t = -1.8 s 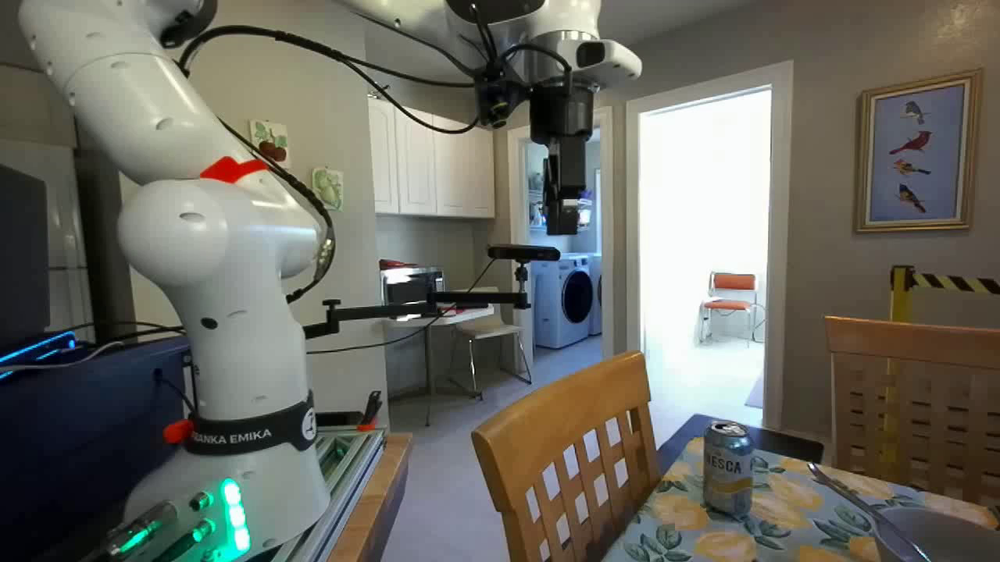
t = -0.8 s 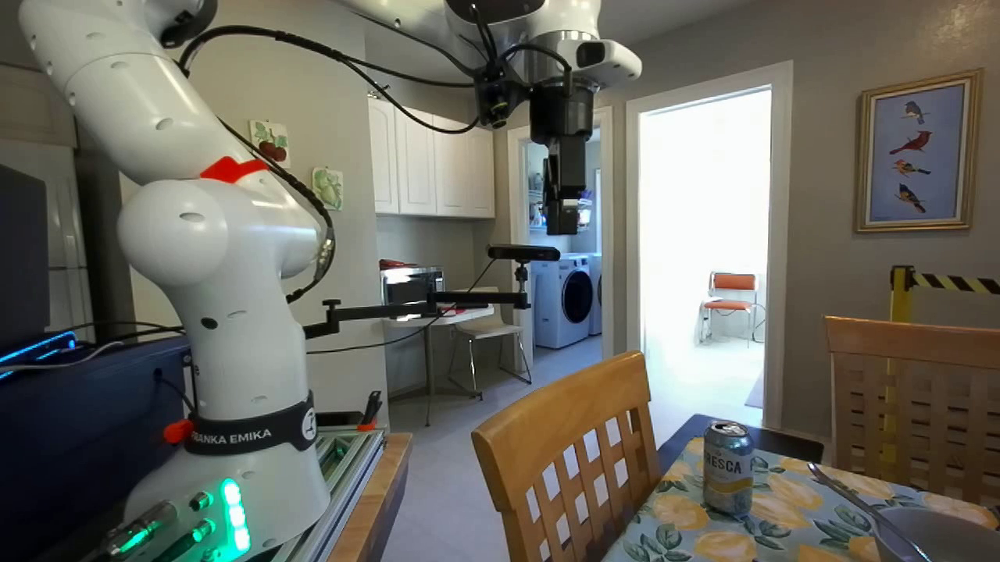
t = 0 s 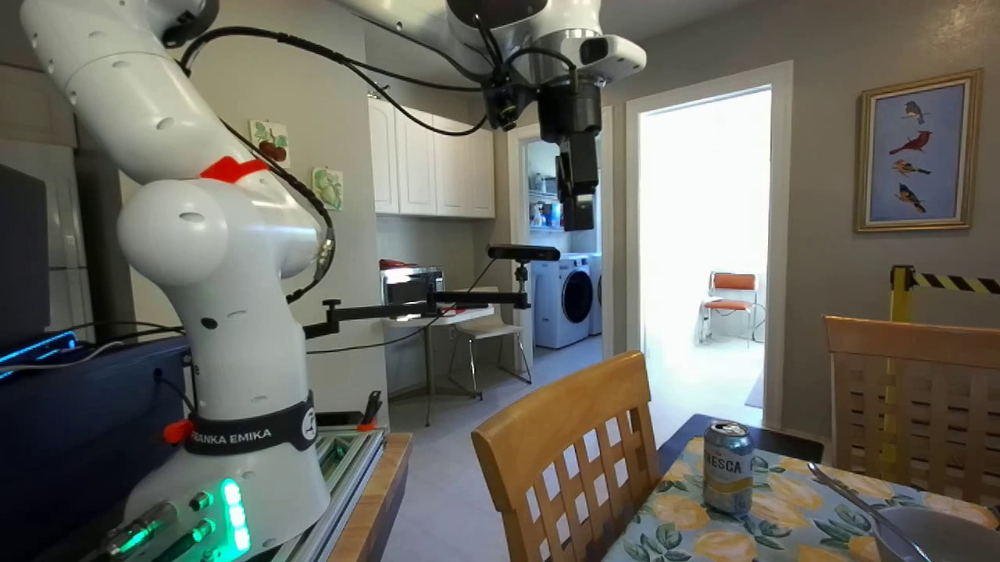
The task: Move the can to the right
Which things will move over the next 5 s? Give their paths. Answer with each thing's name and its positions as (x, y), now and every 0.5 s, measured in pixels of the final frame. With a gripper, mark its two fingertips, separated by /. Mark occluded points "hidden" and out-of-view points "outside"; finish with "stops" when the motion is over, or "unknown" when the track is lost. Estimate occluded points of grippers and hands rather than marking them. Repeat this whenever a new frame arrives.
gripper: (585, 230)/(574, 231) (642, 245)/(640, 240) (674, 279)/(684, 271) (665, 288)/(680, 282) (664, 289)/(680, 283) (666, 311)/(682, 304) (679, 336)/(694, 326) (690, 351)/(701, 339) (717, 372)/(726, 357) (709, 396)/(720, 380) (711, 410)/(724, 392)

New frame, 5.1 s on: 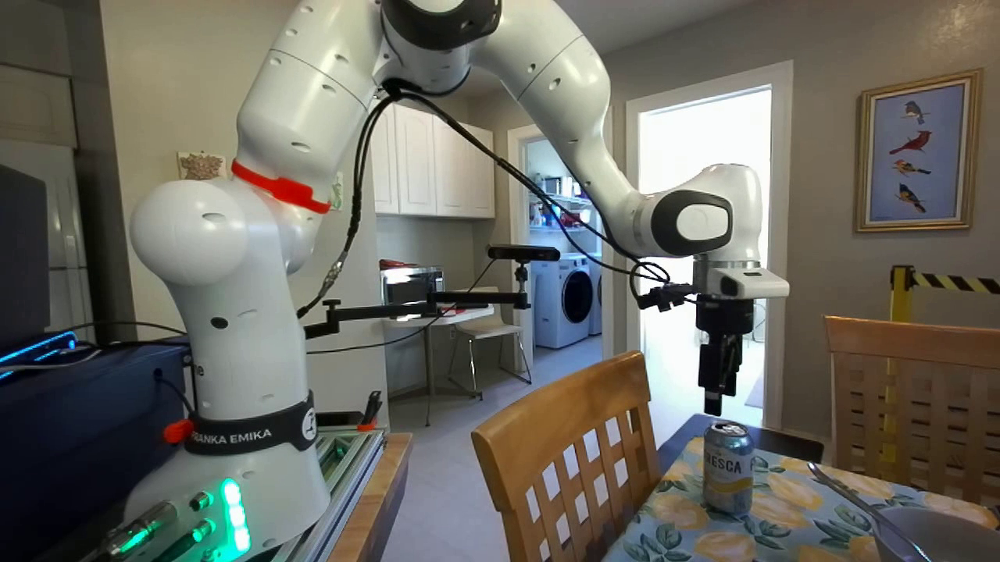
Fresca soda can: (728, 470) (728, 470) (728, 470) (728, 470) (728, 470) (728, 470) (729, 470) (738, 464) (755, 451) (773, 438) (787, 436)
gripper: (713, 413)/(727, 396) (712, 414)/(725, 396) (709, 414)/(721, 397) (719, 426)/(731, 408) (715, 429)/(729, 410) (722, 436)/(737, 415) (725, 444)/(739, 424) (736, 437)/(745, 423) (738, 437)/(747, 424) (775, 416)/(787, 402) (785, 396)/(799, 385)

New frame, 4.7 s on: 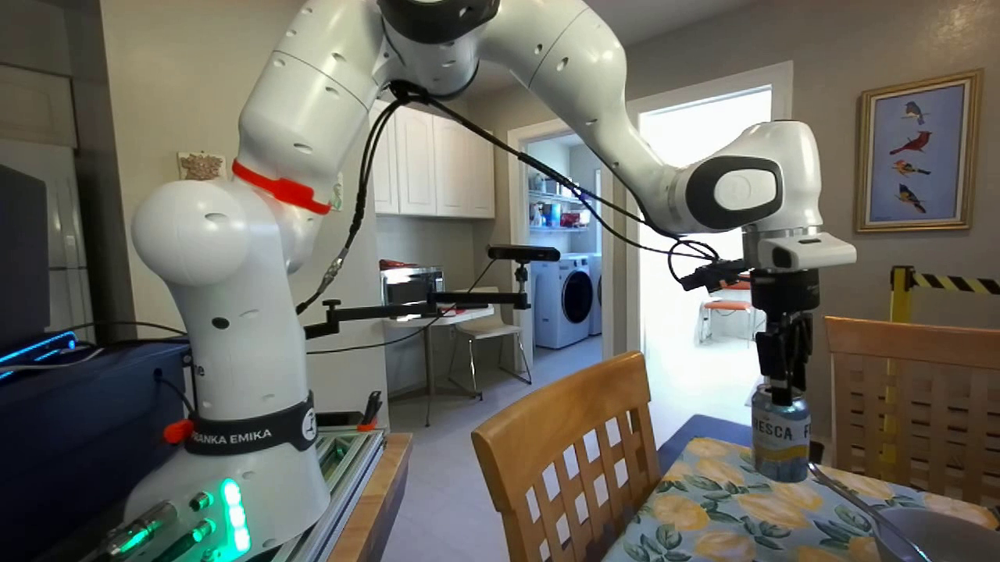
Fresca soda can: (781, 432) (792, 438) (803, 444) (821, 470) (840, 500) (847, 522) (848, 541) (850, 560) stops
gripper: (783, 403)/(796, 390) (792, 392)/(810, 382) (804, 400)/(829, 392) (819, 424)/(852, 415) (832, 454)/(872, 443) (841, 496)/(886, 485) (835, 521)/(882, 511) (836, 536)/(883, 527) (833, 515)/(905, 498) (803, 424)/(856, 402) (741, 362)/(768, 338)

